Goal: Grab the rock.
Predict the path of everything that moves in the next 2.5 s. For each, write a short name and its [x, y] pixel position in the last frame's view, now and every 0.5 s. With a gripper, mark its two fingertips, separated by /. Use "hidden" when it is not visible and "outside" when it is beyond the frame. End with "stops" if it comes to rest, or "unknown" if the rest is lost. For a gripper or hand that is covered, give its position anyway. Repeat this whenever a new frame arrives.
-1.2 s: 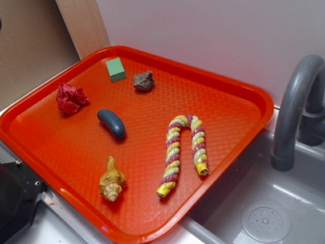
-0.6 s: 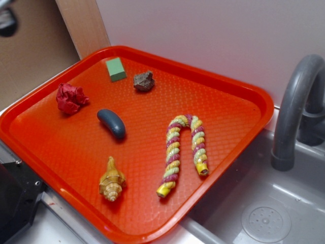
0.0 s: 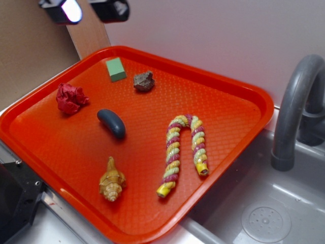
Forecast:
gray-brown rock: [144, 81] [144, 81] [144, 81] [145, 82] [137, 78] [119, 49]
robot's right gripper: [85, 23]/[121, 20] [114, 33]/[145, 36] [130, 58]/[158, 63] [145, 80]/[172, 83] [143, 82]/[163, 84] [123, 51]/[146, 55]

